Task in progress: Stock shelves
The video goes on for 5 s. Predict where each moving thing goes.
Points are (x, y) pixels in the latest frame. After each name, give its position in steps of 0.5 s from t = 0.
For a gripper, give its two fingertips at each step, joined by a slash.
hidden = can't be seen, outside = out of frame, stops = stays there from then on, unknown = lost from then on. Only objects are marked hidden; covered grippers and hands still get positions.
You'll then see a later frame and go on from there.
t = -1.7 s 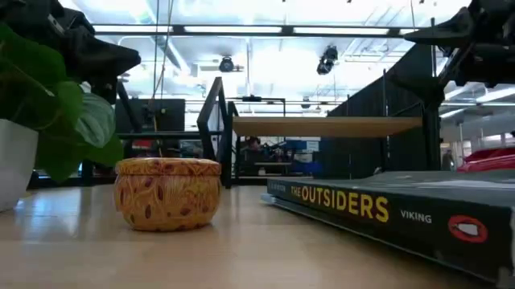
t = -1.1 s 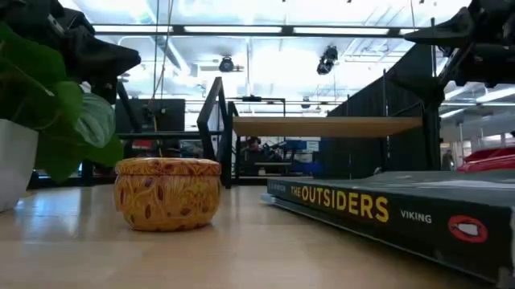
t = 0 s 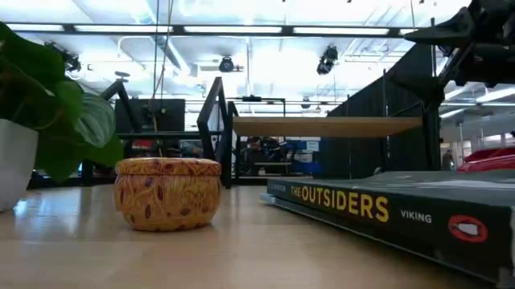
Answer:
leafy plant in white square pot: (32, 120) (32, 120) (32, 120) (32, 120) (38, 121) (48, 122) (50, 122) (50, 121) (53, 121) stops

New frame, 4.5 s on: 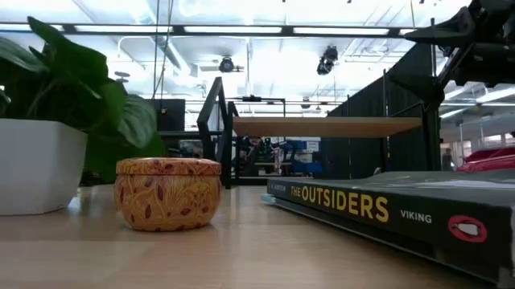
leafy plant in white square pot: (56, 121) (56, 121) (62, 123) (64, 121) (68, 122) (78, 123) (100, 123) (127, 116) (149, 116) (168, 117) (184, 116)
orange patterned round tin: (167, 194) (167, 194) (167, 194) (167, 194) (167, 194) (167, 194) (167, 194) (183, 195) (203, 196) (221, 198) (233, 200)
left gripper: outside outside outside outside outside outside (48, 159)/(68, 132) (37, 150)/(86, 123) (49, 140)/(107, 118) (69, 134)/(127, 118) (94, 140)/(135, 124)

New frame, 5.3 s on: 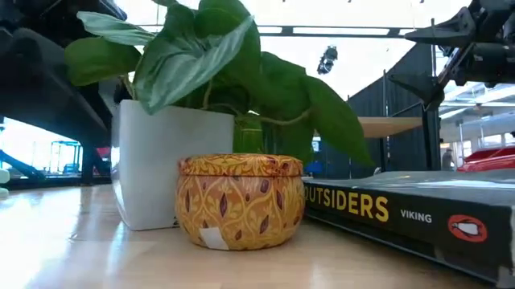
leafy plant in white square pot: (193, 116) (197, 116) (201, 116) (222, 95) (253, 62) (285, 28) (291, 85) (310, 79) (315, 88) (311, 91) (282, 89)
left gripper: (109, 143)/(141, 128) (91, 118)/(136, 112) (73, 93)/(131, 96) (113, 69)/(163, 74) (191, 46)/(221, 47) (269, 23)/(278, 20) (291, 84)/(295, 79) (310, 79)/(314, 75) (315, 93)/(319, 88) (312, 94)/(316, 89) (278, 87)/(283, 83)

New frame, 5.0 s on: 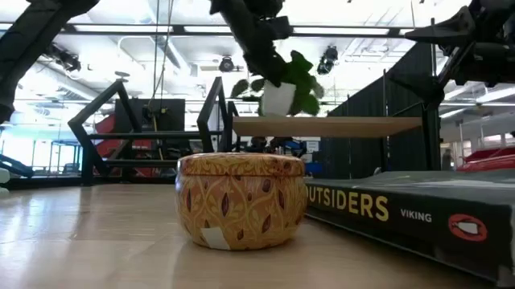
leafy plant in white square pot: (282, 89) (273, 87) (271, 91) (268, 92) (265, 93) stops
left gripper: (278, 87)/(283, 83) (269, 85)/(275, 82) (267, 89)/(273, 86) (263, 90)/(270, 87) (258, 89)/(268, 84) (252, 87)/(266, 82) outside outside outside outside outside
right gripper: (404, 36)/(389, 77) (404, 36)/(389, 77) (404, 36)/(389, 77) (404, 36)/(389, 77) (404, 36)/(389, 77) (404, 36)/(389, 77) (404, 30)/(390, 74) (404, 23)/(392, 70) (404, 16)/(394, 67) outside outside

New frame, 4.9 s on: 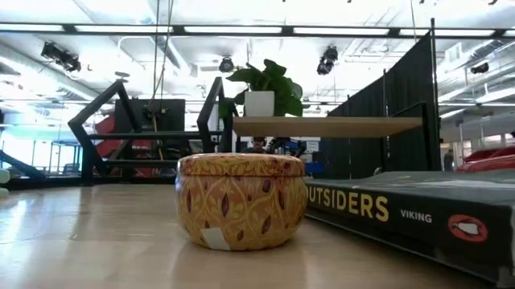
white textured vase: hidden hidden hidden hidden hidden hidden (422, 39) (356, 62) (324, 81) (317, 91) (318, 95)
right gripper: outside outside outside outside outside outside outside (335, 42)/(339, 43) (318, 57)/(323, 58) (309, 68)/(316, 68) (308, 68)/(321, 69)

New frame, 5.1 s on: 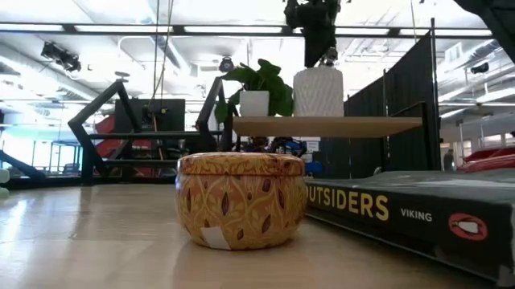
small blue box: hidden hidden hidden hidden hidden hidden hidden hidden hidden (400, 43) (382, 77)
right gripper: (307, 68)/(322, 69) (311, 29)/(319, 23) outside outside outside outside outside outside outside (395, 53)/(422, 47) (378, 86)/(402, 81)

